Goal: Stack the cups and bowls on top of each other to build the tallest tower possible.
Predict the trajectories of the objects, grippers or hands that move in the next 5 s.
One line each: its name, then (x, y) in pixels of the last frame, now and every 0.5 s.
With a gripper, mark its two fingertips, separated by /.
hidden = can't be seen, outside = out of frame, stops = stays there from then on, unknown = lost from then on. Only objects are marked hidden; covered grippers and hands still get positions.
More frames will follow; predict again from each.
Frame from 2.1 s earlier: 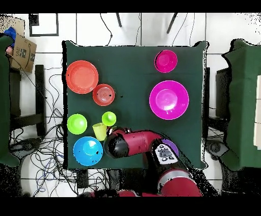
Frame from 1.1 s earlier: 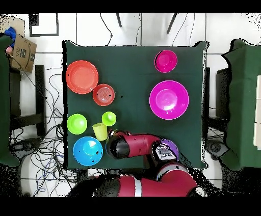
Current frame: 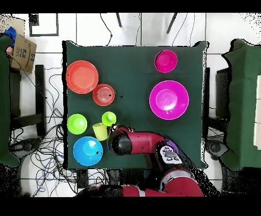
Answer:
gripper: (119, 125)/(126, 127) (121, 124)/(128, 126) (120, 123)/(128, 125) (117, 120)/(125, 122) (117, 117)/(124, 120) (114, 116)/(121, 118) (110, 122)/(117, 124) (108, 131)/(115, 132) (108, 131)/(116, 132) (111, 131)/(118, 132) (115, 126)/(123, 128)

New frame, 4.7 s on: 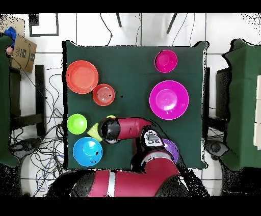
lime green cup: (111, 122) (113, 115) (111, 113) (109, 112) stops
gripper: (112, 130)/(119, 131) (118, 119)/(125, 121) (118, 112)/(126, 114) (118, 109)/(125, 111) (116, 102)/(123, 104) (115, 95)/(121, 99) (116, 99)/(121, 103) (105, 110)/(109, 114) (95, 115)/(99, 120) (95, 119)/(100, 123) (103, 117)/(109, 121)

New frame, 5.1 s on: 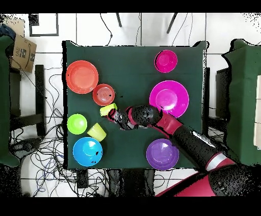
lime green cup: (109, 110) (108, 110) (108, 110) (108, 110) (108, 110) (108, 110) (110, 112) (112, 112) (113, 112) (112, 112) (114, 114)
gripper: (105, 115)/(110, 119) (110, 110)/(116, 113) (110, 110)/(115, 113) (110, 110)/(115, 113) (110, 110)/(115, 113) (110, 111)/(116, 114) (115, 116)/(120, 118) (120, 115)/(126, 118) (121, 114)/(127, 117) (121, 111)/(127, 114) (123, 107)/(129, 111)

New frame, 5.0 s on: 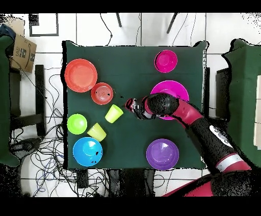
lime green cup: (114, 114) (117, 117) (120, 120) (118, 119) (119, 123) (119, 129) (113, 133) (107, 136) (104, 138) stops
pale yellow cup: (97, 132) (97, 132) (97, 132) (97, 132) (97, 132) (97, 132) (95, 133) (90, 134) (86, 135) stops
blue bowl: (88, 152) (88, 152) (88, 152) (88, 152) (88, 152) (88, 152) (86, 153) (83, 156) (82, 158) stops
gripper: (123, 107)/(129, 110) (120, 106)/(126, 110) (115, 107)/(121, 111) (111, 112)/(117, 115) (112, 119)/(118, 123) (111, 126)/(117, 130) (106, 128)/(110, 132) (99, 129)/(104, 133) (99, 132)/(100, 133) stops

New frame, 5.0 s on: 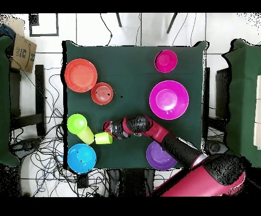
lime green cup: (104, 138) (107, 139) (113, 140) (122, 140) (142, 134) (156, 130) (159, 129) hidden hidden hidden hidden
gripper: (99, 132)/(99, 133) (102, 134)/(103, 134) (108, 135)/(108, 135) (118, 135)/(119, 135) (138, 131)/(138, 131) (153, 129)/(153, 129) (157, 125)/(157, 125) (162, 119)/(162, 119) (168, 102)/(168, 102) (170, 96)/(170, 96) (173, 93)/(173, 93)

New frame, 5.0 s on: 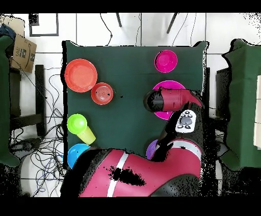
gripper: (173, 93)/(173, 93) (173, 88)/(173, 88) (173, 86)/(173, 86) (174, 85)/(174, 85) (176, 83)/(176, 83) (176, 80)/(176, 80) (173, 76)/(173, 76) (173, 69)/(173, 69) (176, 62)/(176, 62) (173, 58)/(173, 58) (165, 62)/(165, 62)

